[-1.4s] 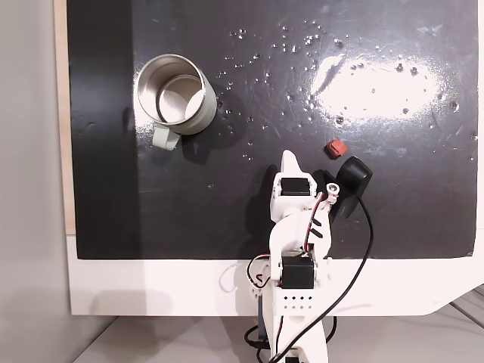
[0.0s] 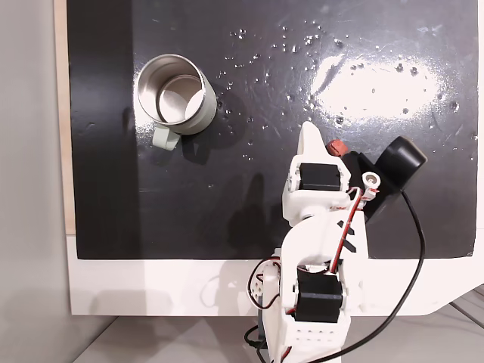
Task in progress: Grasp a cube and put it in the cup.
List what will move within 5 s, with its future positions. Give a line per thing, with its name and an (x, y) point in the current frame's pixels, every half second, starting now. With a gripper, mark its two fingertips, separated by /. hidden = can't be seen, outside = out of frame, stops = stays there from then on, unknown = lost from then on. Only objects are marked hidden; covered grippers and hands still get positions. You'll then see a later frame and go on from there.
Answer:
gripper: (308, 124)/(308, 124) (348, 110)/(348, 110) (341, 129)/(341, 129) (356, 143)/(356, 143) (347, 145)/(359, 131) (345, 146)/(369, 119) (334, 152)/(355, 126) (333, 167)/(351, 144) (329, 166)/(346, 143) (327, 163)/(341, 143) (327, 164)/(332, 157)

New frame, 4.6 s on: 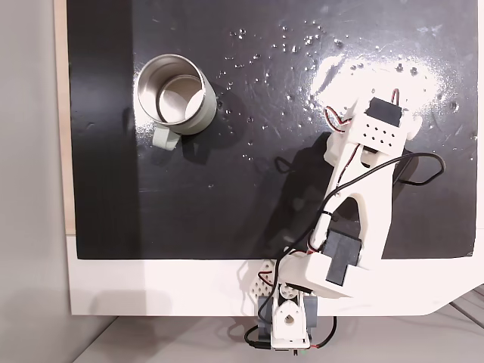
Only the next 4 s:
gripper: (327, 163)/(338, 147) (326, 164)/(331, 156) (328, 153)/(333, 144) (329, 145)/(335, 134) (316, 132)/(320, 120) (234, 124)/(232, 112) (195, 100)/(191, 88) (176, 97)/(171, 86) (172, 100)/(156, 65)

